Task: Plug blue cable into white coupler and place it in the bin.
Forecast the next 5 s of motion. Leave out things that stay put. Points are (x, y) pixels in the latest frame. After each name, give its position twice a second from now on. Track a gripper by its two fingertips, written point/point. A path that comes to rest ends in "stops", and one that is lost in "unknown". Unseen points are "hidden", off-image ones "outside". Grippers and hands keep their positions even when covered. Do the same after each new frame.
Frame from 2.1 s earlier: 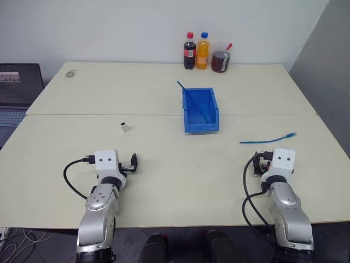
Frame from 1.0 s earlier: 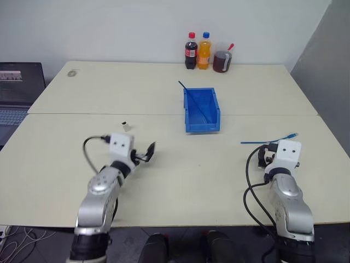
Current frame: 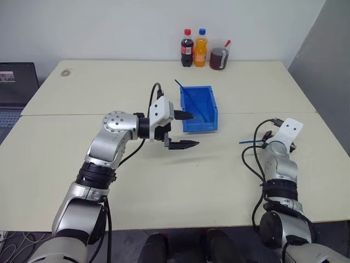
blue cable with plug: (269, 141) (270, 141) hidden (225, 151) (182, 169) (176, 170) stops
white coupler: hidden hidden hidden (111, 131) (122, 127) (119, 128) stops
left gripper: (195, 117)/(200, 143) (193, 118)/(197, 144) (180, 127)/(186, 153) (143, 154)/(157, 177) (122, 194)/(149, 204) (125, 191)/(152, 200) (129, 180)/(155, 191) (119, 188)/(146, 199) (116, 187)/(141, 201) (119, 190)/(142, 205) (118, 193)/(141, 208)
right gripper: (270, 133)/(287, 144) (272, 135)/(283, 143) (258, 139)/(261, 141) (209, 147)/(210, 145) (164, 172)/(165, 170) (160, 183)/(158, 170) (163, 176)/(164, 159) (163, 176)/(164, 159) (164, 178)/(165, 160) (165, 177)/(166, 159) (162, 173)/(165, 157)

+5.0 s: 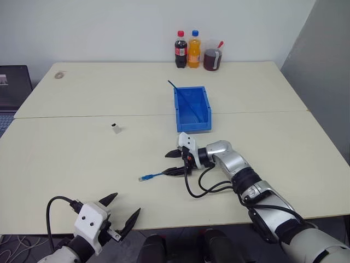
blue cable with plug: (176, 170) (176, 171) (177, 173) (176, 172) (177, 172) (178, 172) (179, 172) (184, 165) (207, 134) (212, 139) (214, 138)
left gripper: (118, 193)/(141, 208) (118, 191)/(141, 206) (118, 190)/(141, 205) (118, 184)/(141, 200) (130, 181)/(145, 195) (143, 177)/(149, 189) (150, 177)/(150, 184) (152, 174)/(152, 178) (173, 158)/(173, 160) (176, 167)/(176, 170) (173, 170)/(174, 176)
right gripper: (162, 173)/(165, 157) (162, 172)/(164, 153) (164, 176)/(164, 157) (161, 167)/(164, 149) (172, 168)/(176, 150) (188, 173)/(192, 153) (197, 174)/(203, 155) (195, 172)/(201, 154) (187, 177)/(191, 160) (179, 172)/(183, 159) (180, 165)/(182, 156)

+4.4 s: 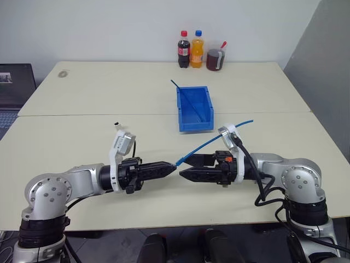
blue cable with plug: (212, 140) (214, 139) (215, 138) (221, 133) (224, 128) (227, 125) (228, 125) (229, 124) (223, 117) (214, 127) (209, 132)
white coupler: (118, 128) (118, 128) (118, 128) (119, 127) (122, 126) (124, 125) hidden hidden (170, 170) (181, 168) (184, 167)
left gripper: (177, 166)/(177, 168) (173, 169)/(174, 175) (170, 173)/(172, 181) (155, 165)/(162, 176) (119, 144)/(139, 147) (111, 130)/(132, 129) (115, 129)/(131, 128) (120, 127)/(130, 126) (163, 162)/(167, 168) (184, 166)/(186, 175) (187, 165)/(189, 175)
right gripper: (179, 173)/(183, 160) (179, 166)/(182, 157) (180, 159)/(182, 154) (185, 149)/(186, 147) (187, 142)/(188, 140) (189, 139)/(190, 137) (190, 138)/(191, 136) (191, 138)/(192, 135) (184, 138)/(186, 135) (181, 155)/(182, 151) (181, 161)/(181, 158)

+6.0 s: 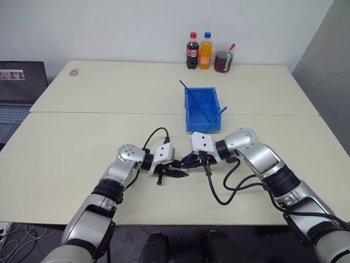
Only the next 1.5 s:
blue cable with plug: (204, 136) (218, 107) (236, 70) (217, 82)
white coupler: (184, 168) (188, 136) (194, 95) (200, 114)
left gripper: (187, 165)/(189, 175) (178, 143)/(187, 156) (167, 113)/(184, 132) (153, 116)/(173, 129)
right gripper: (181, 166)/(180, 162) (188, 131)/(188, 128) (197, 87)/(198, 84) (202, 88)/(202, 86)

